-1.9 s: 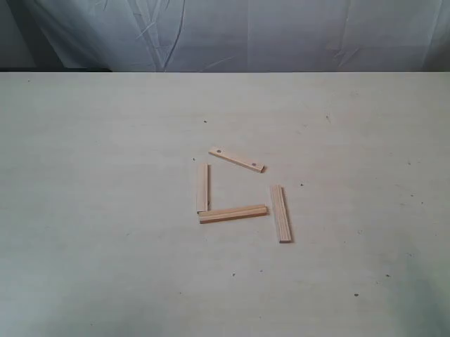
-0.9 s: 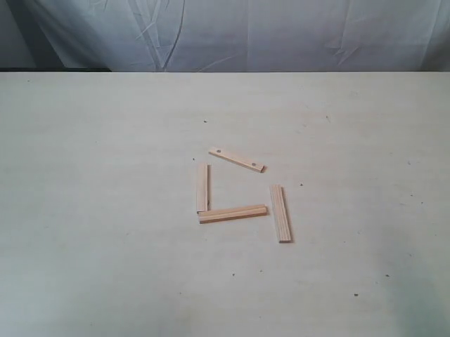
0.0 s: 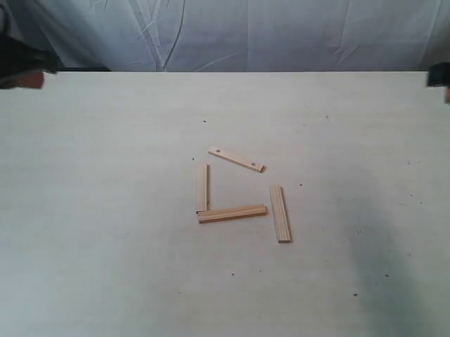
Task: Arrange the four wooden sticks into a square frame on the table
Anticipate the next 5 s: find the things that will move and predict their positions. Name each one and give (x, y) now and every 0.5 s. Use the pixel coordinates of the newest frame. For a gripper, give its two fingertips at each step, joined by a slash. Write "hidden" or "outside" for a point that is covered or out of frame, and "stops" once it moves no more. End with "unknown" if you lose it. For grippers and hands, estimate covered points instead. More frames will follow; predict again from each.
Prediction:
plain wooden stick: (281, 213) (281, 213) (281, 213) (281, 213) (281, 213) (281, 213) (281, 213) (284, 206) (275, 166) (255, 165) (254, 166)
robot's left gripper: (37, 79)/(37, 79) (118, 142)/(118, 142) (130, 135)/(130, 135) (131, 135)/(131, 135) (131, 134)/(131, 134) (135, 140)/(135, 140) (121, 148)/(121, 148) (119, 154)/(119, 154) (118, 145)/(118, 145) (133, 162)/(133, 162) (135, 161)/(135, 161)
robot's right gripper: outside (250, 124)/(263, 115) (234, 171)/(240, 162) (240, 167)/(240, 157) (238, 162)/(237, 145) (270, 148)/(290, 139) (269, 218)/(293, 214) (278, 227)/(291, 225) (260, 162)/(273, 163) (246, 172)/(258, 172) (246, 175)/(259, 176)

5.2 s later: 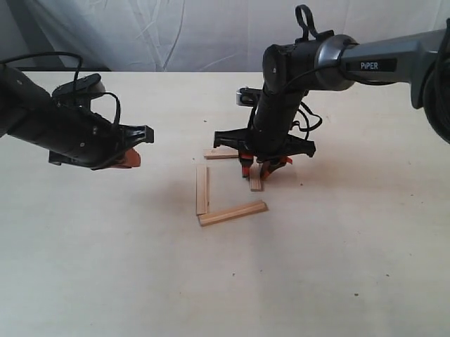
plain wooden stick: (254, 166) (254, 166) (254, 166) (254, 166) (254, 166) (254, 166) (254, 166) (254, 166) (255, 164) (261, 158) (257, 165)
plain wooden stick: (202, 190) (202, 190) (202, 190) (200, 191) (212, 197) (212, 197) (211, 188) (208, 153) (213, 169) stops
robot's left gripper: (136, 163)/(142, 161) (168, 170)/(186, 168) (193, 188)/(218, 188) (201, 185)/(211, 186) (223, 147)/(224, 147) (208, 169)/(208, 169) (205, 198)/(225, 209) (205, 146)/(218, 147) (208, 175)/(221, 174) (211, 173)/(224, 172) (202, 170)/(221, 171)
robot's right gripper: (243, 175)/(263, 177) (268, 136)/(303, 141) (285, 131)/(320, 135) (284, 129)/(308, 132) (284, 129)/(308, 131) (310, 125)/(334, 128) (314, 127)/(338, 130) (313, 123)/(337, 125) (313, 123)/(337, 125) (314, 125)/(338, 128) (301, 126)/(325, 128)

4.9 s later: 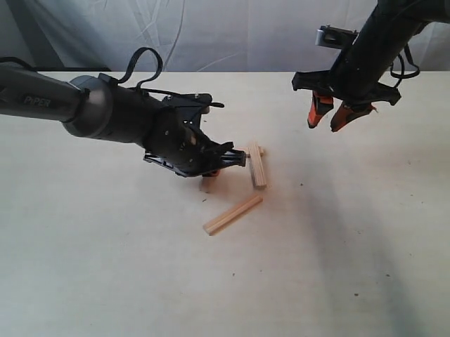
thick wooden stick: (233, 214) (233, 214) (233, 214) (234, 216) (235, 216) (234, 204) (231, 177) stops
robot's left gripper: (205, 171)/(220, 171) (174, 138)/(198, 139) (118, 144)/(143, 146) (126, 140)/(151, 140) (127, 140)/(152, 139) (132, 139)/(157, 137) (151, 157)/(173, 152) (159, 163)/(181, 157) (163, 166)/(185, 159) (179, 161)/(200, 152) (186, 171)/(206, 162)
robot's right gripper: (308, 126)/(332, 129) (290, 136)/(312, 134) (234, 219)/(228, 196) (234, 218)/(233, 215) (240, 229)/(235, 207) (230, 200)/(229, 188) (232, 188)/(232, 176) (231, 188)/(232, 176) (228, 181)/(232, 161) (263, 159)/(273, 152) (272, 184)/(286, 177)

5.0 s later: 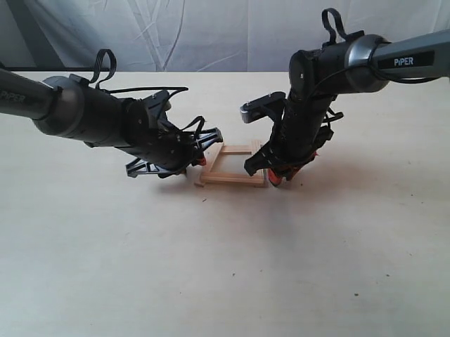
robot's left gripper: (186, 171)/(206, 162) (192, 176)/(211, 164) (198, 183)/(217, 168) (143, 170)/(165, 162) (62, 138)/(63, 138) outside outside stops
robot's right gripper: (272, 184)/(286, 177) (262, 186)/(277, 181) (258, 186)/(274, 182) (281, 165)/(287, 164) (378, 147)/(378, 147) outside outside outside outside outside outside

